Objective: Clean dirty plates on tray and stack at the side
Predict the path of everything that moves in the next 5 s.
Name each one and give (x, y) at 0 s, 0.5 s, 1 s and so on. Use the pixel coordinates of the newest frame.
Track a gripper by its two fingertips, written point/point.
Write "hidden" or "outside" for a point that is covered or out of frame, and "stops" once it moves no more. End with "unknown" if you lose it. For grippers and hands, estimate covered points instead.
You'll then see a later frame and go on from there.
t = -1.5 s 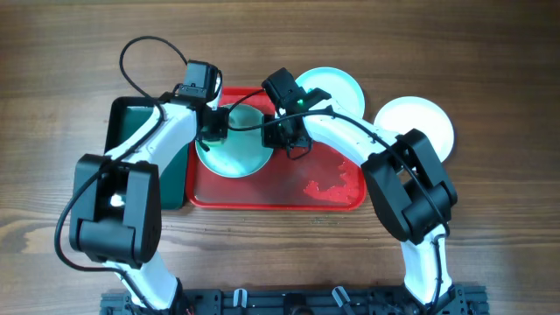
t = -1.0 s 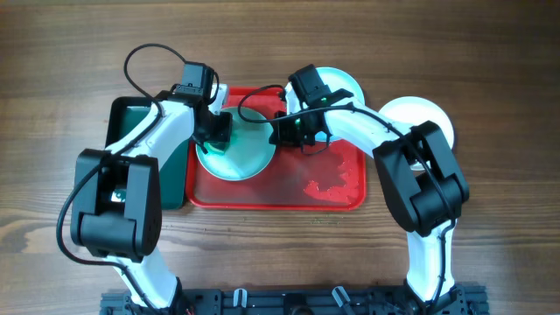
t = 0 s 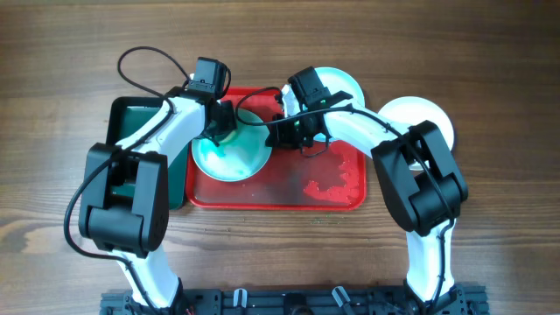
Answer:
light blue plate: (231, 144) (253, 142) (276, 139) (280, 133) (281, 126) (281, 120) (370, 131) (418, 130) stops
green and yellow sponge: (226, 134) (218, 118) (211, 102) stops
robot's left gripper: (223, 128)/(223, 128) (244, 139)/(244, 139) (206, 87)/(206, 87) stops
robot's right gripper: (268, 145)/(268, 145) (267, 148)/(268, 148) (300, 145)/(301, 145) (323, 116)/(323, 116) (322, 108)/(322, 108) (310, 117)/(310, 117) (405, 112)/(406, 112) (462, 158)/(462, 158) (457, 143)/(458, 143) (464, 140)/(464, 140) (441, 131)/(451, 136)

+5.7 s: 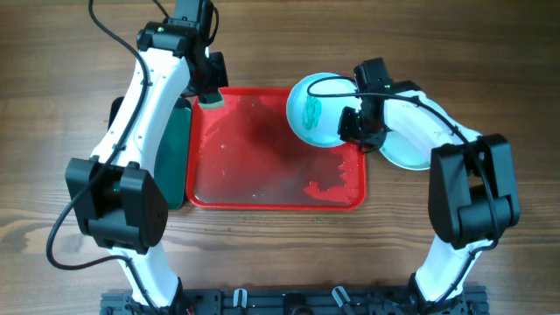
light blue plate: (325, 109) (270, 158) (270, 158) (260, 128) (261, 125) (260, 127) (259, 128) (261, 131) (264, 135) (263, 133) (262, 130)
green and yellow sponge: (211, 99) (211, 99) (212, 97) (213, 101) (223, 114) (238, 128) (250, 136) (256, 143) (258, 150) (257, 143) (255, 132)
robot's left gripper: (207, 88)/(209, 87) (207, 87)/(209, 87) (207, 85)/(209, 85) (208, 86)/(208, 86) (219, 110)/(219, 110) (243, 125)/(243, 125) (261, 138)/(261, 138) (239, 128)/(239, 128) (261, 147)/(261, 147) (255, 117)/(255, 117) (280, 152)/(280, 152)
robot's right gripper: (344, 140)/(353, 142) (310, 160)/(315, 161) (297, 144)/(305, 143) (290, 140)/(291, 141) (296, 138)/(296, 138) stops

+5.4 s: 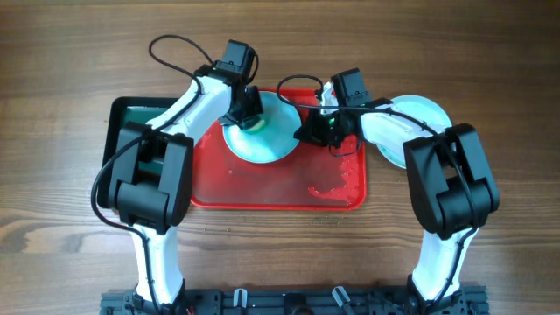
light blue plate: (262, 127) (259, 142) (262, 125) (262, 128) (262, 130) (259, 139) (260, 132) (254, 138) (262, 157) (258, 131) (253, 138)
green and yellow sponge: (254, 123) (265, 160) (246, 129) (262, 130) (278, 132) (257, 144) (279, 143) (242, 133) (262, 173) (267, 133) (226, 137)
robot's left gripper: (246, 118)/(246, 118) (269, 159)/(269, 159) (238, 124)/(238, 124) (252, 175)/(252, 175) (283, 126)/(283, 126) (242, 131)/(242, 131) (287, 139)/(287, 139) (231, 130)/(231, 130) (267, 167)/(268, 167) (256, 117)/(256, 117) (222, 138)/(222, 138)

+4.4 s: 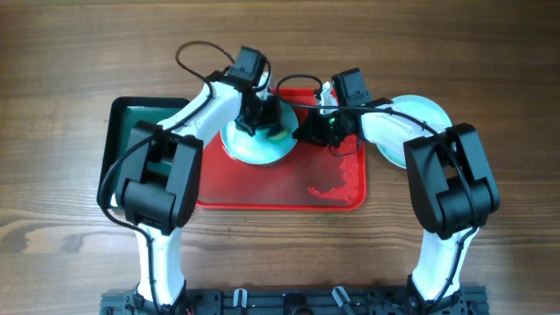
light blue plate: (259, 129) (253, 138) (255, 136) (256, 139) (297, 116) (325, 109) (342, 103) (349, 90) (325, 112) (376, 120) (414, 129)
green and yellow sponge: (277, 132) (228, 137) (218, 134) (213, 123) stops
robot's left gripper: (272, 126)/(272, 126) (222, 133)/(222, 133) (215, 125)/(216, 125) (209, 113)/(209, 113) (208, 109)/(210, 109) stops
robot's right gripper: (295, 138)/(296, 139) (291, 141)/(292, 141) (292, 141)/(293, 142) (290, 141)/(290, 141) (327, 132)/(327, 132) (376, 105)/(376, 105) (369, 100)/(369, 100) (374, 87)/(375, 87) (353, 100)/(353, 100) (430, 109)/(430, 109) (445, 140)/(460, 149)

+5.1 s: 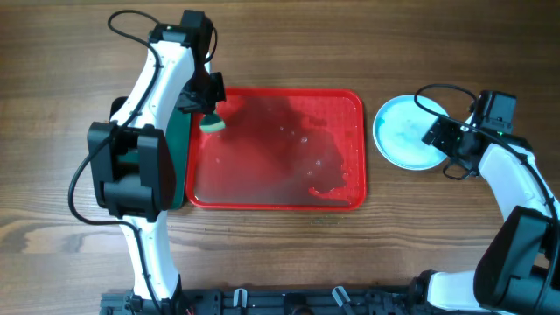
green and yellow sponge: (212, 123) (182, 141) (153, 159) (147, 157) stops
robot's left gripper: (209, 114)/(209, 114) (131, 119)/(131, 119) (127, 165)/(165, 148) (101, 91)/(144, 62) (104, 91)/(146, 61) (104, 91)/(146, 61) (104, 91)/(146, 61) (104, 91)/(146, 61) (103, 90)/(145, 60) (57, 95)/(111, 65) (105, 165)/(150, 146)
robot's right gripper: (432, 136)/(466, 157) (402, 103)/(437, 119) (391, 106)/(426, 119) (406, 82)/(447, 97) (434, 92)/(482, 108) (414, 125)/(467, 119) (384, 163)/(430, 154) stops

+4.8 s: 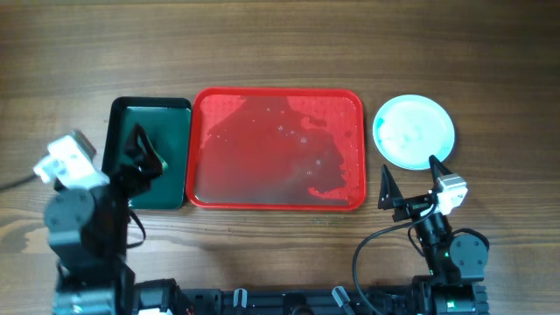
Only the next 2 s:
robot's left gripper: (89, 148)/(137, 126) (115, 170)/(159, 154) (123, 169)/(164, 156) (131, 174)/(171, 161) (131, 174)/(171, 161)

